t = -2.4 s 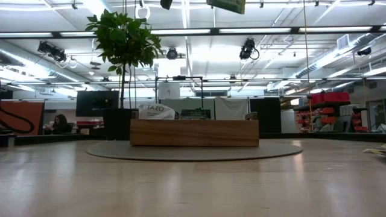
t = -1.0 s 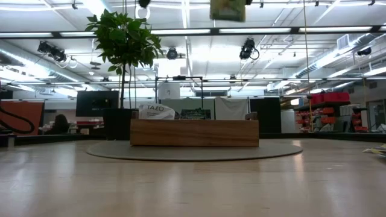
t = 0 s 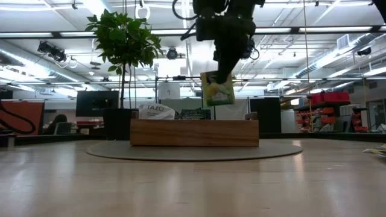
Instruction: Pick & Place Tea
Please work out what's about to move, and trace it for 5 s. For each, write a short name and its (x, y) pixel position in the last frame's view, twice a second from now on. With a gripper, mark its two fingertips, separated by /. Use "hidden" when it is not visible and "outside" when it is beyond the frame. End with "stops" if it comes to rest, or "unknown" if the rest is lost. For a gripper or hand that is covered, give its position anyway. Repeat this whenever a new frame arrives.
yellow tea packet: (218, 88) (222, 95) (229, 99) (227, 103) (227, 106) (228, 109) (229, 115) (230, 122) stops
robot's right gripper: (221, 82)/(221, 82) (226, 90)/(226, 90) (231, 93)/(231, 93) (232, 99)/(232, 99) (229, 101)/(229, 101) (230, 102)/(230, 102) (233, 102)/(232, 103) (234, 104)/(234, 105) (238, 77)/(238, 79) (300, 68)/(301, 72) (378, 121)/(385, 125)

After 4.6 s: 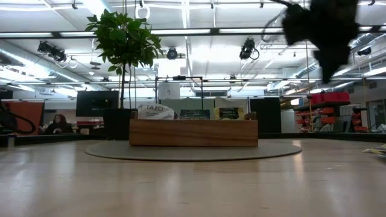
yellow tea packet: (379, 150) (379, 150) (379, 150) (380, 150) (377, 148) (369, 143) (344, 122) (290, 76) (251, 51) (239, 58) (233, 75)
robot's right gripper: (321, 78)/(321, 82) (376, 124)/(385, 129) outside (380, 143)/outside outside outside (347, 108)/(347, 108) (293, 48)/(293, 48) (256, 31)/(256, 31) (244, 39)/(244, 39) (233, 55)/(233, 55)

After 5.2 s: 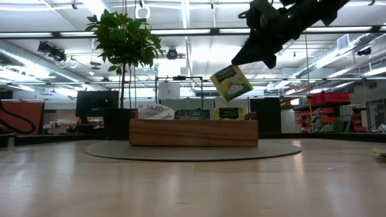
yellow tea packet: (232, 83) (229, 86) (224, 89) (224, 95) (227, 102) (227, 104) (223, 109) (224, 110) (225, 112) (226, 113) (228, 116)
robot's right gripper: (232, 63)/(232, 63) (229, 67)/(229, 67) (225, 68)/(225, 68) (225, 80)/(225, 80) (226, 82)/(226, 82) (225, 83)/(225, 83) (222, 90)/(222, 91) (221, 86)/(223, 91) (237, 81)/(237, 83) (245, 96)/(245, 96) (240, 110)/(240, 110)

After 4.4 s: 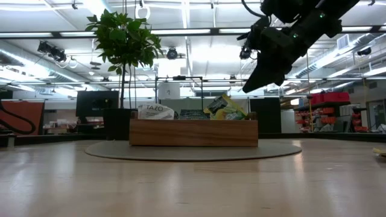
yellow tea packet: (382, 153) (382, 153) (382, 153) (382, 153) (382, 153) (382, 153) (382, 155) (369, 157) (358, 148) (314, 119) (253, 91)
robot's right gripper: (244, 91)/(244, 91) (240, 106)/(240, 106) (234, 109)/(234, 109) (242, 74)/(242, 74) (332, 68)/(326, 73) outside/(385, 131) outside/(357, 144) (367, 164)/(338, 158) (349, 163)/(348, 162) (301, 91)/(301, 91) (244, 60)/(244, 60)

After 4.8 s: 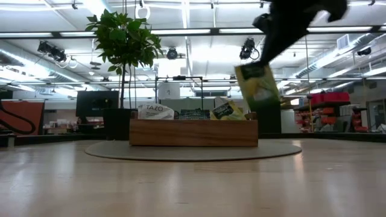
yellow tea packet: (258, 86) (247, 99) (237, 112) (232, 119) stops
robot's right gripper: (264, 65)/(264, 65) (234, 66)/(234, 66) (234, 95)/(234, 95) (233, 107)/(232, 106) (234, 96)/(232, 94) (231, 97)/(229, 97) (246, 70)/(241, 73) outside/(362, 81) outside outside outside

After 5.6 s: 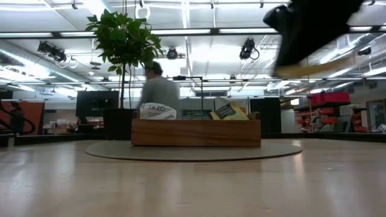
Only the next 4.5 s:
yellow tea packet: (311, 69) (260, 51) (229, 41) hidden hidden hidden hidden hidden hidden (184, 1)
robot's right gripper: (280, 78)/(280, 78) (238, 58)/(238, 58) (215, 21)/(215, 21) outside outside outside outside outside outside outside

